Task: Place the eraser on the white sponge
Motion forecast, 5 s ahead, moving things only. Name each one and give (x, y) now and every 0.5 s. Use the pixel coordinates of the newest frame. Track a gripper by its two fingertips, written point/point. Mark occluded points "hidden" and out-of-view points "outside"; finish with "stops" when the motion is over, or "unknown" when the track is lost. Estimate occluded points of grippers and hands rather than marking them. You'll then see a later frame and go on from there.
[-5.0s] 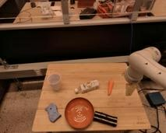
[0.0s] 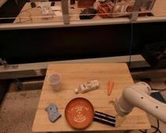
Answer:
black eraser with white stripes: (105, 119) (104, 118) (104, 118) (103, 117) (102, 117) (101, 116) (100, 116) (99, 115) (98, 114) (98, 114) (97, 113)
red-brown ceramic bowl: (79, 113) (79, 113) (78, 113) (77, 113) (76, 113) (75, 113) (75, 113) (74, 113) (73, 113) (72, 113) (72, 113)
robot's right gripper: (116, 126)/(110, 105) (114, 128)/(108, 107) (112, 128)/(106, 108) (112, 129)/(106, 109) (111, 130)/(105, 110) (110, 130)/(105, 110) (110, 130)/(104, 110) (108, 127)/(105, 114) (107, 122)/(106, 117) (105, 117)/(104, 116) (100, 114)/(100, 113)

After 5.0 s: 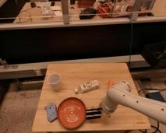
black eraser with white stripes: (97, 113) (92, 112) (88, 111) (84, 110) (80, 109) (75, 108) (71, 107) (67, 106) (62, 105) (58, 104) (51, 104)
red-brown ceramic bowl: (72, 113) (70, 113) (69, 113) (67, 113) (66, 114) (65, 114) (63, 114) (62, 114) (60, 114) (59, 114) (59, 114)
pale blue-grey sponge: (51, 112) (50, 112) (49, 112) (49, 112) (48, 112) (47, 112) (46, 112) (45, 112) (44, 112) stops
robot's right gripper: (100, 114)/(100, 113) (94, 113)/(94, 112) (85, 113)/(85, 112) (76, 113)/(76, 111) (70, 113)/(69, 112) (65, 112)/(65, 111) (61, 112)/(61, 111) (58, 111)/(58, 110) (57, 110)/(56, 109) (61, 103)/(60, 102) (53, 102)/(53, 101)

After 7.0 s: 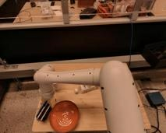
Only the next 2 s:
black eraser with white stripes: (44, 110) (39, 112) (37, 113) (39, 113) (38, 112)
robot's right gripper: (48, 107)/(47, 107) (47, 108)/(46, 107) (38, 111)/(37, 111) (45, 111)/(37, 109) (49, 111)/(32, 107)

